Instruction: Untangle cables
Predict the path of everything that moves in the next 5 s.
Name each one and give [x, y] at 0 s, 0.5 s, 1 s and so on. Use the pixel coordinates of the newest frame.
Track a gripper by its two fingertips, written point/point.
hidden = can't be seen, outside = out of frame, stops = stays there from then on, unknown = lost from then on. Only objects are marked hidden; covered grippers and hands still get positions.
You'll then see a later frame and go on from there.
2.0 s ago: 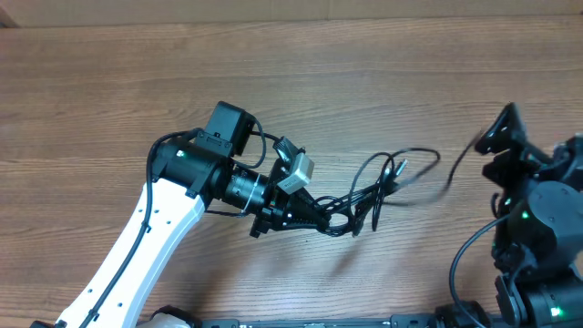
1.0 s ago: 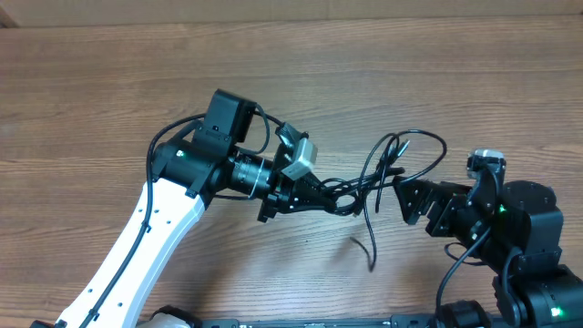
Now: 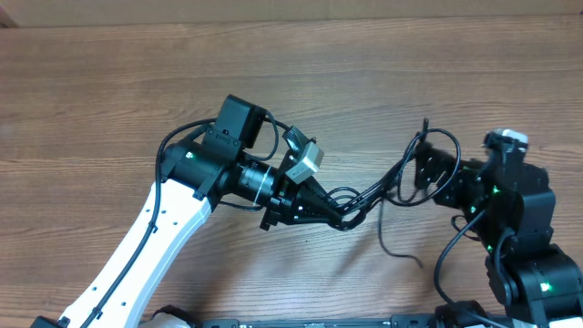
tangled black cables: [394, 190] [388, 190] [319, 187] [340, 190] [347, 190] [349, 189] [349, 189] [343, 189] [336, 190] [328, 190] [313, 169]
robot's left gripper: [342, 218]/[342, 219] [338, 219]/[338, 219] [311, 175]/[311, 175] [313, 174]/[314, 174] [319, 178]/[319, 178] [320, 179]/[320, 180] [320, 176]/[320, 176] [319, 172]/[319, 172] [302, 154]/[302, 154] [292, 138]/[292, 138] [286, 135]/[286, 135]
robot's right gripper: [425, 147]/[471, 161] [447, 150]/[496, 171] [424, 191]/[472, 208] [398, 189]/[439, 201] [389, 190]/[431, 198] [394, 178]/[395, 177] [380, 184]/[392, 177] [374, 168]/[383, 159] [367, 189]/[367, 188] [357, 212]/[357, 212] [355, 223]/[356, 216]

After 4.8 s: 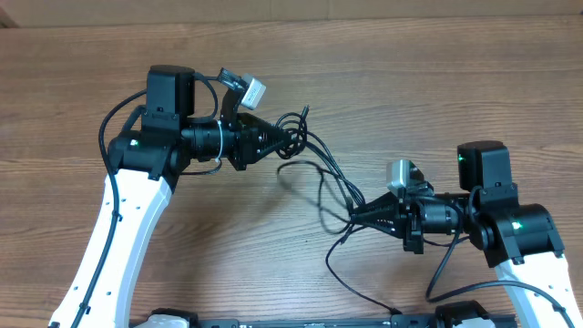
tangled black cables: [322, 182] [300, 149] [321, 153] [342, 158] [343, 156] [269, 130] [244, 133] [274, 150] [317, 177] [349, 198] [361, 206]
robot's left gripper: [288, 136]/[288, 136] [287, 136]/[287, 136] [307, 149]/[307, 149] [341, 142]/[341, 142] [305, 129]/[305, 129] [210, 106]/[211, 106] [209, 111]/[209, 111] [249, 135]/[249, 135] [317, 169]/[317, 169] [360, 184]/[360, 184] [367, 193]/[367, 193]
robot's right gripper: [354, 216]/[354, 216] [356, 225]/[373, 194] [355, 193]/[382, 186] [375, 178]/[408, 191] [416, 187]/[454, 218] [441, 194]/[477, 229] [418, 174]/[455, 200] [394, 179]/[431, 167] [378, 216]/[404, 175] [378, 224]/[403, 177] [383, 215]/[414, 169]

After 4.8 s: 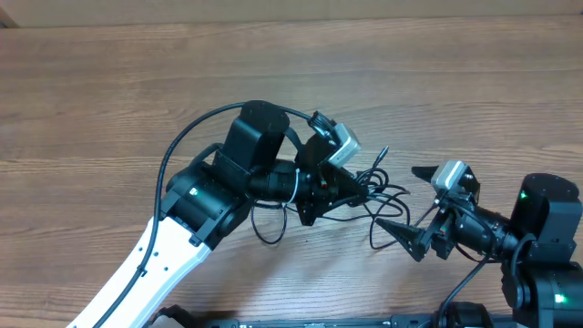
tangled black cables: [360, 203] [364, 211] [368, 220] [377, 210] [387, 189] [389, 179] [390, 178] [392, 178] [388, 181] [386, 181] [380, 183]
robot's left gripper: [366, 191]/[366, 191] [370, 201]/[370, 201] [370, 200]/[372, 206] [347, 171]/[369, 211] [333, 166]/[356, 203] [342, 147]/[360, 196] [350, 130]/[366, 185] [376, 129]/[387, 193] [381, 132]/[389, 188] [388, 155]/[389, 167] [377, 162]/[377, 162]
robot's right gripper: [381, 218]/[411, 171] [384, 214]/[411, 172] [392, 208]/[392, 208] [398, 193]/[398, 193] [408, 157]/[408, 157] [407, 149]/[407, 149] [412, 146]/[412, 146] [411, 150]/[411, 150] [411, 155]/[411, 155] [411, 155]/[411, 155] [404, 154]/[404, 154]

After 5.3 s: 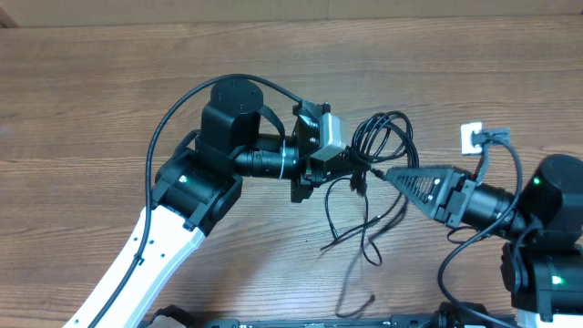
tangled black cables: [372, 187] [360, 219] [361, 234] [366, 246] [374, 251] [375, 253] [376, 251] [376, 227] [381, 195] [383, 189] [382, 185]
robot's left gripper: [368, 166]/[368, 166] [338, 205]/[338, 205] [335, 225]/[335, 225] [342, 242]/[341, 243] [355, 245]/[355, 245] [358, 245]/[357, 248] [365, 210]/[351, 268] [327, 166]/[351, 207] [343, 151]/[373, 166] [362, 160]/[387, 157] [364, 157]/[384, 151]
robot's right gripper: [388, 176]/[391, 174] [378, 202]/[394, 173] [377, 214]/[393, 176] [379, 205]/[394, 166] [378, 218]/[386, 180] [377, 223]/[377, 210] [371, 219]/[371, 219] [384, 167]/[384, 167] [406, 129]/[406, 129] stops

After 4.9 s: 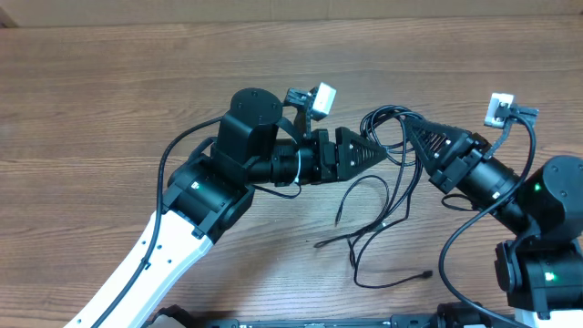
tangled black cables: [383, 185] [381, 187] [376, 184] [350, 215] [351, 221] [353, 222] [355, 222] [359, 220] [358, 223] [360, 226] [361, 230]
robot's left gripper: [364, 159]/[385, 152] [374, 143]/[383, 141] [377, 139]/[377, 139] [343, 172]/[343, 172] [347, 173]/[347, 174] [351, 174]/[351, 175] [356, 178]/[356, 178] [352, 177]/[352, 177] [342, 179]/[342, 179] [354, 184]/[355, 184] [359, 195]/[359, 195]
robot's right gripper: [406, 123]/[407, 123] [400, 130]/[400, 130] [392, 140]/[398, 141] [375, 172]/[401, 151] [374, 190]/[397, 164] [378, 189]/[393, 169] [388, 177]/[388, 177] [415, 162]/[416, 162] [395, 174]/[413, 169] [369, 209]/[396, 171] [377, 197]/[397, 171]

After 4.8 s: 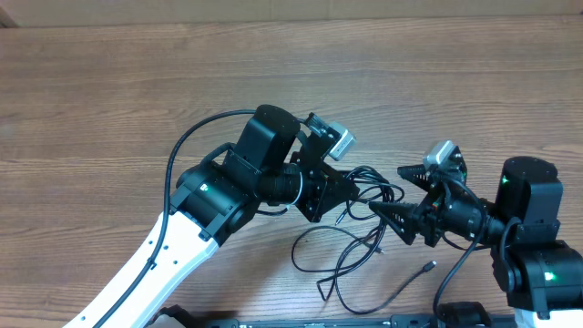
tangled black cables: [361, 228] [362, 232] [360, 234] [361, 233] [365, 235] [369, 235] [372, 236] [368, 233] [361, 229] [349, 224] [355, 228]
robot's left gripper: [356, 191]/[357, 191] [370, 208]/[370, 209] [349, 202]/[350, 202] [351, 201]/[352, 201] [360, 208]/[360, 208] [368, 206]/[368, 206] [370, 207]/[370, 207] [369, 204]/[369, 204] [350, 196]/[350, 196] [327, 181]/[327, 181] [347, 191]/[347, 191]
robot's right gripper: [374, 202]/[397, 172] [378, 192]/[396, 169] [387, 182]/[388, 181] [378, 202]/[403, 174] [386, 189]/[410, 162] [384, 184]/[408, 156] [379, 186]/[398, 156] [380, 174]/[380, 174] [381, 173]/[381, 173] [374, 187]/[375, 186] [370, 202]/[391, 167]

